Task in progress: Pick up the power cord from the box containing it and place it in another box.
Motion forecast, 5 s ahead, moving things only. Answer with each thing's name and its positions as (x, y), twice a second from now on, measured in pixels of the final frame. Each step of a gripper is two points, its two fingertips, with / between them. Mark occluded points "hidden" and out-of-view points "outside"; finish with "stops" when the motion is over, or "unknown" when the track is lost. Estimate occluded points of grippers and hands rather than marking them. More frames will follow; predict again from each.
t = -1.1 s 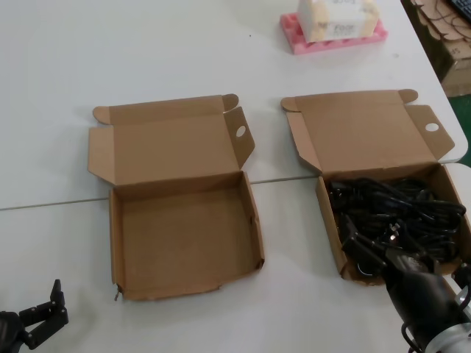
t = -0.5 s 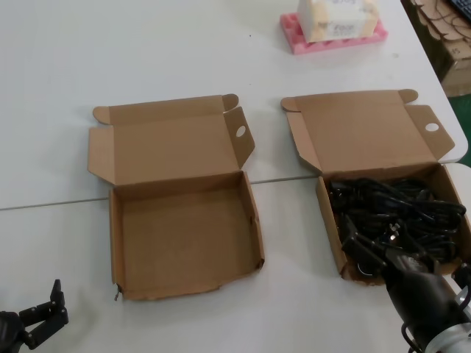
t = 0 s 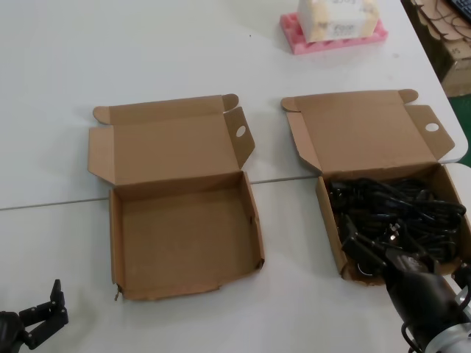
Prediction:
bundled black power cord: (409, 204) (409, 204) (409, 204) (409, 204) (409, 204) (409, 201) (407, 197) (404, 195) (404, 199) (404, 205) (404, 209)
robot's left gripper: outside/(81, 266) outside/(81, 266) (4, 264)/(76, 263) (18, 259)/(67, 258) (34, 256)/(54, 255) (40, 255)/(48, 255) stops
robot's right gripper: (348, 221)/(407, 236) (348, 220)/(407, 235) (378, 192)/(436, 202) (392, 177)/(456, 156) (391, 218)/(442, 177) (397, 216)/(441, 174) (392, 207)/(427, 177) (388, 199)/(408, 182) (394, 190)/(404, 180) (391, 206)/(400, 196) (402, 217)/(418, 200)

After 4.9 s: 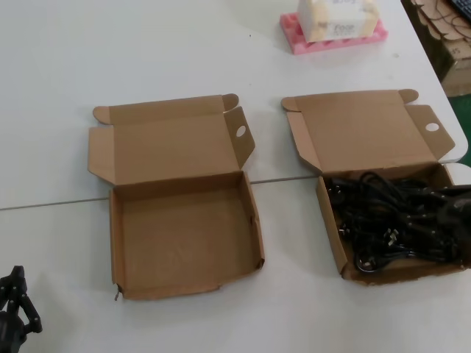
bundled black power cord: (404, 209) (404, 212) (405, 213) (406, 212) (366, 166) (271, 184) (187, 217) (189, 234) (185, 245) stops
robot's left gripper: (41, 255)/(48, 255) (41, 255)/(48, 255) (41, 255)/(48, 255) (41, 255)/(48, 255) (41, 255)/(48, 255) (41, 255)/(48, 255) (41, 255)/(48, 255) (41, 255)/(48, 255) (41, 255)/(48, 255) (30, 256)/(57, 256) (13, 261)/(70, 260)
robot's right gripper: (400, 212)/(413, 198) (412, 229)/(434, 206) (423, 234)/(439, 217) (426, 228)/(432, 221) (399, 176)/(404, 171) (234, 191)/(238, 186) (197, 224)/(200, 219) (207, 212)/(214, 204) (258, 127)/(269, 119) (254, 151)/(305, 121) (270, 162)/(332, 140)

